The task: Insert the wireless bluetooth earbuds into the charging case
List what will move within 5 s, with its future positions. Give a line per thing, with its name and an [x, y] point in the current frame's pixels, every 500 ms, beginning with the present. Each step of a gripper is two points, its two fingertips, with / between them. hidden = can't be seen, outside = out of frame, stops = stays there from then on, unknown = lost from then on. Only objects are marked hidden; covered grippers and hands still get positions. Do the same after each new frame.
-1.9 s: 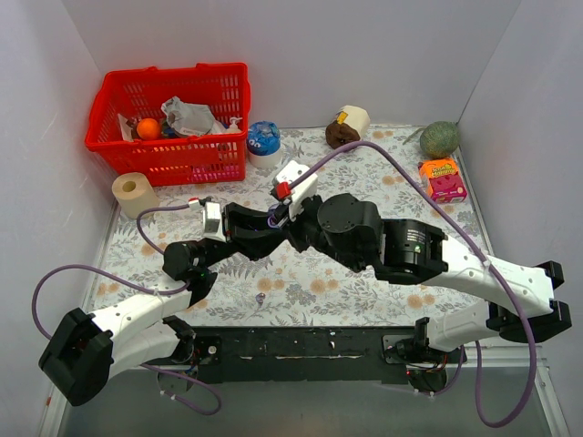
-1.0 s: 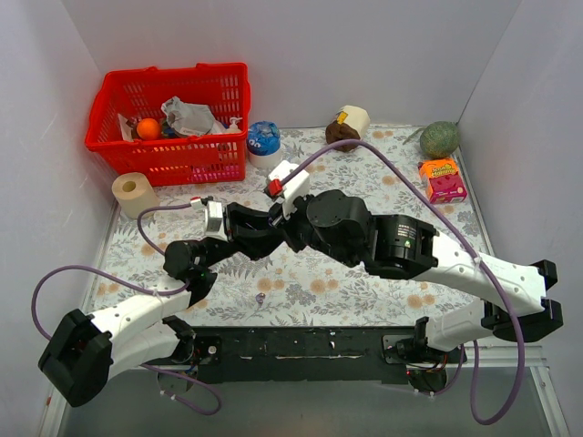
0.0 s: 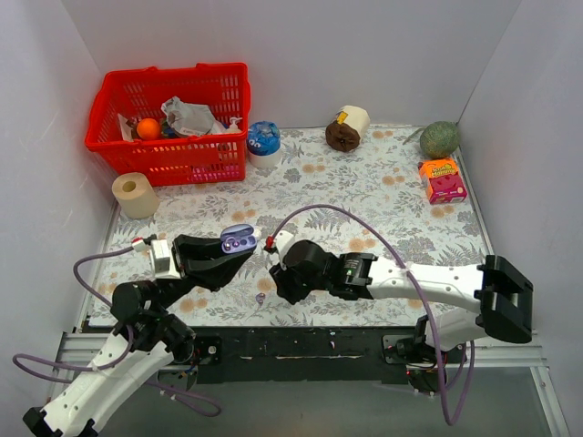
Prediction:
purple charging case: [239, 239] [230, 244] [230, 246] [230, 246] [230, 246] [230, 246] [230, 246] [231, 244] [240, 234] [267, 212] [282, 200]
purple earbud: [231, 244] [224, 249] [224, 251] [223, 251] [223, 251] [223, 251] [223, 250] [225, 249] [234, 238] [261, 216] [276, 205]
purple earbud: [261, 298] hidden hidden [261, 298] [261, 298] [261, 298] [261, 298] hidden [288, 251] [297, 224] [299, 203]
robot's left gripper: [246, 237]/[251, 248] [238, 242]/[243, 253] [237, 245]/[242, 256] [237, 245]/[242, 256] [237, 244]/[242, 255] [236, 244]/[242, 255] [237, 244]/[242, 255] [237, 244]/[243, 255] [247, 233]/[252, 244] [284, 208]/[288, 217] [290, 201]/[294, 212]
robot's right gripper: [278, 292]/[286, 283] [258, 308]/[259, 307] [259, 301]/[260, 301] [265, 300]/[266, 300] [266, 295]/[274, 288] [265, 291]/[274, 282] [260, 292]/[267, 285] [263, 291]/[264, 289] [291, 249]/[291, 249] [308, 200]/[309, 200] [303, 193]/[304, 192]

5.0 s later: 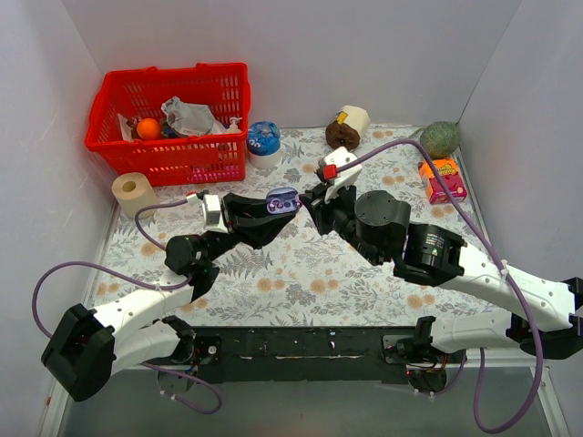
purple charging case: [282, 200] [281, 200] [279, 198] [276, 194] [273, 195] [269, 193] [268, 194] [251, 215] [244, 227] stops
purple earbud: [276, 205] [275, 204] [273, 201] [269, 198] [267, 199] [263, 198] [262, 198] [244, 220] [237, 232] stops
purple earbud: [299, 203] [289, 199] [286, 197] [283, 193] [280, 196] [291, 204] [319, 264] [327, 275] stops
robot's left gripper: [290, 201]/[294, 212] [289, 201]/[293, 212] [288, 198]/[292, 208] [284, 193]/[288, 204] [282, 194]/[287, 204] [278, 193]/[283, 203] [277, 193]/[282, 203] [258, 216]/[263, 225] [252, 227]/[256, 236] stops
robot's right gripper: [303, 193]/[304, 193] [292, 192]/[293, 192] [291, 192]/[292, 191] [287, 188]/[288, 187] [283, 191]/[290, 187] [291, 189]/[302, 183] [310, 186]/[322, 180] [330, 245]/[338, 241] [326, 265]/[336, 265] [328, 277]/[338, 277] [330, 274]/[339, 275]

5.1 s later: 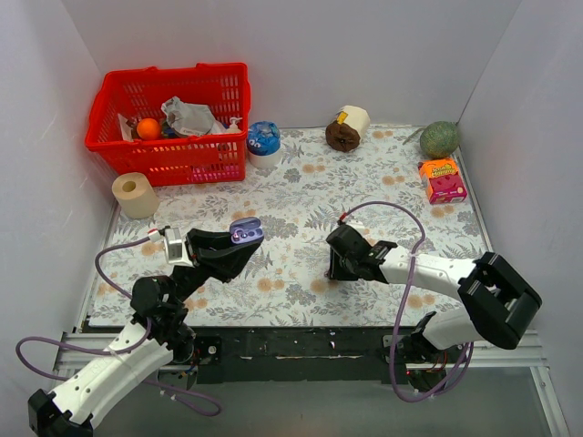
purple charging case: [246, 230] [250, 229] [262, 219] [289, 203] [290, 202] [288, 204] [287, 205] [286, 205] [286, 204] [284, 203] [291, 215]
purple earbud: [240, 235] [243, 234] [257, 223] [283, 206] [285, 205] [282, 208] [281, 209] [280, 209] [279, 209] [279, 209] [284, 219]
purple earbud: [327, 275] [329, 270] hidden [304, 196] [298, 201] [297, 202] [295, 203] [294, 205] [293, 206] [293, 206] [298, 219]
robot's left gripper: [254, 230]/[258, 239] [256, 229]/[261, 238] [267, 219]/[272, 227] [296, 203]/[301, 212] [297, 204]/[301, 213] [294, 204]/[299, 214] [294, 206]/[298, 216] [293, 207]/[297, 216] [293, 206]/[297, 216] [292, 205]/[296, 214] [298, 220]/[298, 229]
robot's right gripper: [330, 274]/[338, 274] [334, 270]/[336, 270] [324, 204]/[327, 203] [304, 202]/[307, 201] [300, 206]/[303, 205] [302, 204]/[304, 203] [300, 203]/[303, 202] [299, 205]/[303, 203] [296, 207]/[305, 203] [309, 198]/[320, 193] [320, 203]/[329, 198]

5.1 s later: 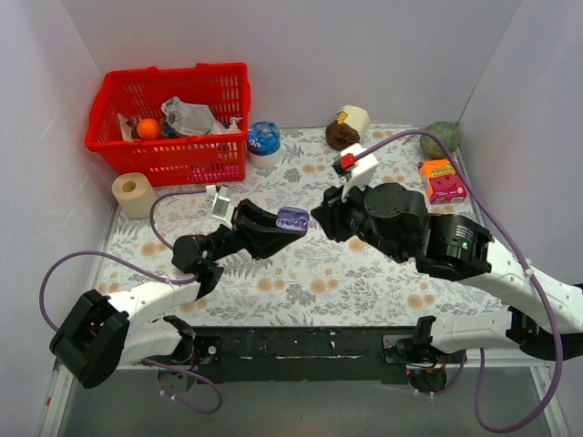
purple charging case: [292, 218] [293, 221] [294, 224] [288, 237] [282, 247] [286, 243] [293, 235] [310, 214] [302, 218] [294, 222] [289, 224]
purple earbud: [285, 222] [285, 224] [286, 227] [280, 241] [274, 251] [278, 248] hidden hidden hidden hidden hidden
purple earbud: [300, 223] [300, 226] [300, 230] [294, 244] [288, 253] [291, 250] hidden hidden hidden hidden hidden
robot's left gripper: [300, 223]/[299, 232] [300, 226]/[300, 235] [301, 226]/[300, 235] [293, 245]/[291, 258] [291, 247]/[290, 261] [293, 244]/[293, 257] [295, 234]/[295, 246] [313, 226]/[319, 226] [295, 226]/[303, 222] [268, 224]/[293, 214] [226, 221]/[253, 205]
robot's right gripper: [312, 210]/[321, 204] [310, 213]/[318, 207] [303, 217]/[311, 211] [320, 200]/[320, 200] [290, 218]/[290, 218] [287, 223]/[287, 223] [302, 225]/[302, 225] [336, 244]/[336, 244] [339, 248]/[340, 248] [335, 250]/[347, 245] [331, 245]/[348, 238]

